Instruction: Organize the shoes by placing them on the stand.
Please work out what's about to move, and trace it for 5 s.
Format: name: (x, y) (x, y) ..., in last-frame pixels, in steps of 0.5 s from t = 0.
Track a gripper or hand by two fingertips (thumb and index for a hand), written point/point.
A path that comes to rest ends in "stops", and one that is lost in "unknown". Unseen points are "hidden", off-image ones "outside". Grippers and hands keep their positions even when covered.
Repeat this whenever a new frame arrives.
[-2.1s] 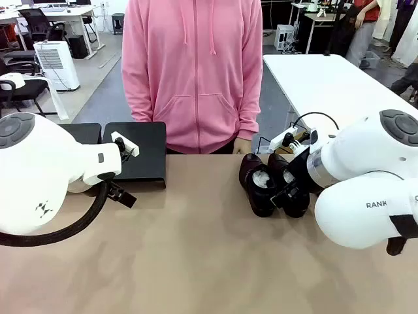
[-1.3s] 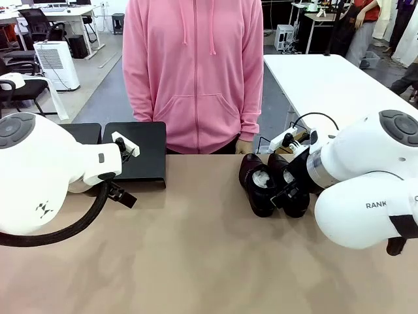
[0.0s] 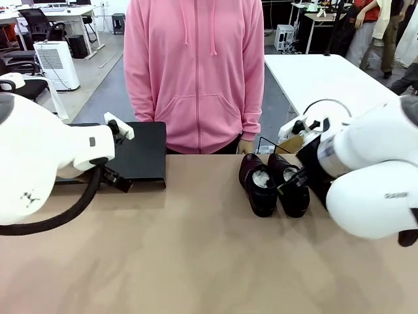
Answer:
black leather shoe: (329, 186) (329, 186) (329, 186) (329, 186) (328, 185) (308, 166) (261, 119) (230, 96) (222, 92) (217, 88) (218, 87)
hand on the left: outside outside outside outside outside outside outside outside outside (195, 62)/(193, 68) (203, 69)/(199, 73)
hand on the right: (239, 154)/(244, 157) (238, 154)/(244, 157) (251, 151)/(257, 154) (287, 155)/(303, 156) (310, 169)/(341, 167) (291, 157)/(321, 157) (249, 112)/(268, 119) (222, 90)/(236, 105) (223, 85)/(227, 103) (229, 82)/(221, 101) (231, 80)/(222, 99)
robot's left gripper: (128, 189)/(104, 173) (116, 154)/(87, 141) (82, 140)/(53, 130) (87, 147)/(59, 135) (79, 138)/(49, 128) (82, 141)/(53, 131) stops
robot's right gripper: (302, 174)/(279, 191) (348, 152)/(322, 166) (390, 146)/(363, 154) (398, 137)/(371, 146) (406, 133)/(378, 141) (404, 134)/(377, 143) (404, 134)/(377, 143) (376, 132)/(348, 141) (324, 131)/(296, 143) (304, 154)/(277, 167) (295, 160)/(278, 166)

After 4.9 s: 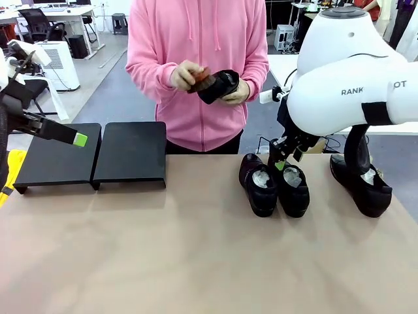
dark brown leather shoe: (258, 185) (258, 185) (258, 185) (258, 185) (258, 185) (258, 185) (258, 185) (253, 187) (238, 197) (223, 207) (215, 221)
black leather shoe: (218, 86) (218, 87) (220, 86) (222, 86) (224, 82) (222, 76) (222, 75) (217, 74) (218, 86) (220, 97) (219, 101)
wooden shoe brush: (200, 80) (201, 79) (205, 75) (206, 76) (212, 68) (203, 71) (201, 74) (198, 77) (202, 82) (205, 87) (210, 86)
hand on the left: (202, 69)/(199, 73) (205, 69)/(200, 74) (211, 65)/(206, 70) (212, 65)/(207, 69) (221, 56)/(213, 65) (206, 59)/(199, 68) (201, 65)/(198, 71) (200, 66)/(201, 75) (205, 70)/(208, 78) (210, 75)/(216, 82) (217, 76)/(217, 83)
hand on the right: (231, 80)/(222, 99) (231, 80)/(222, 99) (233, 79)/(223, 98) (235, 79)/(224, 98) (235, 77)/(224, 95) (233, 74)/(220, 89) (235, 73)/(225, 87) (233, 72)/(226, 82) (232, 76)/(227, 88) (231, 80)/(228, 94) (232, 80)/(231, 98)
robot's right gripper: (296, 159)/(278, 166) (292, 161)/(275, 166) (291, 165)/(274, 169) (282, 177)/(265, 179) (280, 180)/(263, 180) (277, 187)/(259, 186) (274, 189)/(262, 189) (270, 191)/(269, 191) (265, 178)/(264, 178) (246, 212)/(245, 212) (224, 233)/(223, 233)

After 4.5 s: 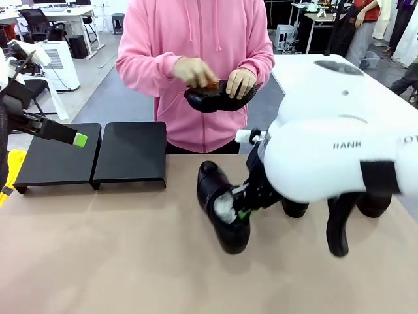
dark brown leather shoe: (223, 207) (215, 221) (208, 236) (201, 248) stops
black leather shoe: (220, 97) (219, 101) (219, 104) (219, 107) (221, 105) (223, 103) (227, 96) (235, 82) (239, 74) (247, 69) (249, 69)
wooden shoe brush: (205, 87) (210, 86) (215, 86) (218, 87) (212, 95) (205, 103) (205, 99) (213, 79) (218, 66) (224, 61) (227, 63)
hand on the left: (210, 75)/(216, 82) (217, 76)/(217, 83) (224, 77)/(218, 85) (228, 79)/(218, 87) (219, 86)/(213, 95) (211, 92)/(209, 102) (209, 88)/(207, 100) (217, 68)/(212, 82) (223, 53)/(215, 69) (230, 47)/(222, 62) (233, 51)/(224, 67)
hand on the right: (231, 80)/(228, 94) (232, 80)/(231, 98) (232, 80)/(235, 101) (232, 81)/(237, 104) (231, 81)/(236, 103) (230, 82)/(235, 101) (234, 80)/(237, 98) (245, 72)/(244, 93) (249, 71)/(239, 87) (252, 75)/(230, 79) (253, 77)/(227, 79)
robot's left gripper: (82, 142)/(53, 131) (82, 142)/(53, 131) (82, 142)/(53, 131) (82, 142)/(53, 131) (82, 142)/(53, 131) (82, 142)/(53, 131) (84, 142)/(54, 132) (155, 172)/(123, 152) (163, 177)/(126, 161) (195, 206)/(154, 197) (225, 221)/(183, 225)
robot's right gripper: (246, 212)/(245, 212) (224, 233)/(223, 233) (219, 254)/(217, 254) (222, 253)/(205, 252) (240, 236)/(207, 234) (240, 242)/(204, 240) (243, 244)/(207, 242) (322, 230)/(282, 219) (339, 230)/(297, 217) (379, 229)/(335, 212) (385, 229)/(340, 211)

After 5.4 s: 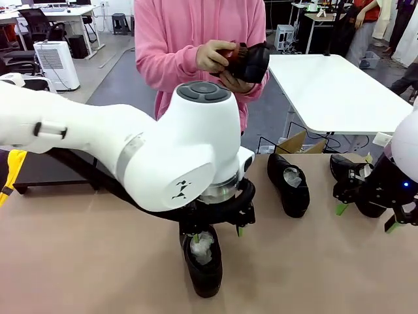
dark brown leather shoe: (201, 248) (201, 248) (201, 248) (201, 248) (185, 242) (158, 232) (76, 200) (19, 166) (1, 150) (7, 146) (22, 136)
black leather shoe: (248, 63) (254, 69) (251, 74) (250, 75) (251, 75) (253, 73) (255, 72) (259, 71) (262, 70) (263, 71) (263, 77)
wooden shoe brush: (231, 56) (229, 67) (229, 65) (236, 60) (239, 61) (238, 65) (236, 67) (237, 70) (240, 72) (240, 74) (233, 78)
hand on the left: (235, 46)/(228, 64) (235, 58)/(226, 73) (237, 52)/(229, 62) (247, 48)/(238, 55) (250, 49)/(241, 59) (246, 52)/(238, 66) (243, 55)/(236, 70) (243, 61)/(236, 75) (244, 63)/(241, 74) (242, 63)/(244, 72) (236, 68)/(231, 80)
hand on the right: (248, 70)/(221, 75) (261, 69)/(239, 84) (267, 67)/(269, 80) (269, 66)/(278, 77) (267, 67)/(271, 80) (264, 70)/(259, 83) (261, 71)/(246, 82) (263, 72)/(248, 80) (264, 74)/(251, 80) (266, 74)/(259, 83) (273, 73)/(280, 91)
robot's left gripper: (237, 231)/(197, 236) (246, 243)/(208, 248) (240, 247)/(205, 252) (235, 254)/(213, 257) (224, 255)/(219, 256) (220, 258)/(218, 258) (110, 206)/(108, 207) (0, 160)/outside (6, 156)/(4, 155) (8, 156)/(6, 156) (36, 139)/(35, 139)

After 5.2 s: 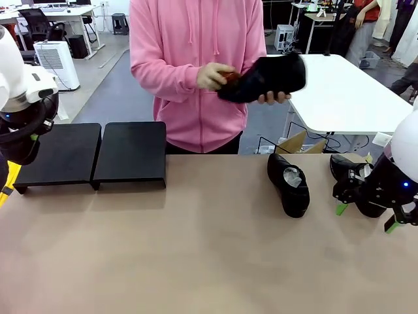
dark brown leather shoe: (27, 132) (30, 135) (32, 138) (35, 142) (38, 147) stops
black leather shoe: (263, 79) (261, 82) (260, 85) (259, 88) (253, 98) (250, 102) (270, 116) (312, 147) (327, 185) stops
wooden shoe brush: (230, 80) (230, 84) (230, 88) (231, 92) (204, 92) (187, 96) (187, 104) (191, 110) (193, 110) (197, 111) (188, 113)
hand on the left: (234, 69)/(226, 82) (234, 73)/(229, 87) (233, 78)/(232, 92) (233, 82)/(235, 96) (206, 82)/(208, 96) (189, 87)/(188, 100) (188, 95)/(187, 109) (193, 101)/(191, 116) (195, 102)/(190, 118) (199, 103)/(196, 118) (189, 104)/(188, 120)
hand on the right: (276, 73)/(288, 94) (273, 76)/(283, 99) (269, 79)/(278, 104) (266, 82)/(274, 109) (249, 80)/(243, 107) (242, 81)/(239, 108) (261, 95)/(265, 114) (300, 130)/(322, 130) (319, 167)/(341, 166) (321, 169)/(341, 167) (283, 150)/(294, 151)
robot's left gripper: (34, 137)/(33, 136) (40, 143)/(38, 143) (42, 145)/(41, 145) (40, 147)/(39, 147) (47, 145)/(30, 141) (53, 144)/(22, 138) (54, 144)/(22, 138) (74, 134)/(43, 129) (105, 160)/(72, 159) (107, 179)/(76, 181) (108, 179)/(77, 180)
robot's right gripper: (384, 229)/(340, 212) (384, 229)/(340, 212) (384, 229)/(340, 212) (384, 229)/(340, 212) (384, 229)/(340, 212) (384, 229)/(340, 212) (384, 229)/(340, 212) (384, 230)/(340, 212) (384, 230)/(339, 212) (369, 237)/(321, 223) (361, 241)/(313, 228)

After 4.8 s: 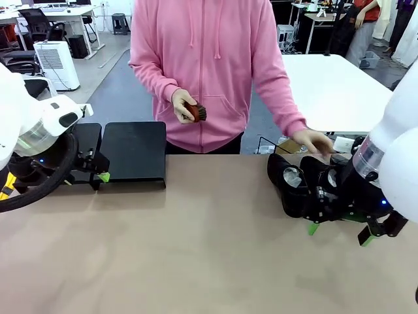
black leather shoe: (361, 186) (361, 186) (361, 186) (361, 186) (361, 186) hidden (275, 95) (238, 92) (216, 88) (218, 83) (219, 78)
wooden shoe brush: (194, 113) (179, 113) (184, 104) (189, 104) (189, 103) (189, 104) (188, 103) (179, 95) (179, 86) (195, 75) (207, 66)
hand on the left: (196, 103)/(193, 119) (179, 105)/(179, 120) (184, 96)/(187, 110) (190, 96)/(191, 110) (191, 95)/(186, 109) (190, 95)/(187, 110) (189, 94)/(189, 108) (180, 86)/(179, 100) (182, 76)/(179, 90) (200, 62)/(194, 75) (214, 52)/(206, 63)
hand on the right: (315, 152)/(332, 152) (235, 145)/(238, 148) (234, 148)/(238, 153) (287, 139)/(294, 139) (340, 155)/(359, 157) (340, 154)/(360, 156) (263, 84)/(265, 113) (231, 79)/(232, 109) (216, 76)/(215, 104) (225, 74)/(221, 97) (233, 73)/(226, 92)
robot's right gripper: (359, 242)/(311, 230) (361, 240)/(313, 227) (346, 208)/(302, 200) (337, 199)/(294, 193) (337, 199)/(294, 193) (337, 199)/(294, 193) (332, 199)/(290, 194) (307, 172)/(273, 174) (290, 172)/(259, 174) (286, 178)/(257, 181) (285, 184)/(257, 187)

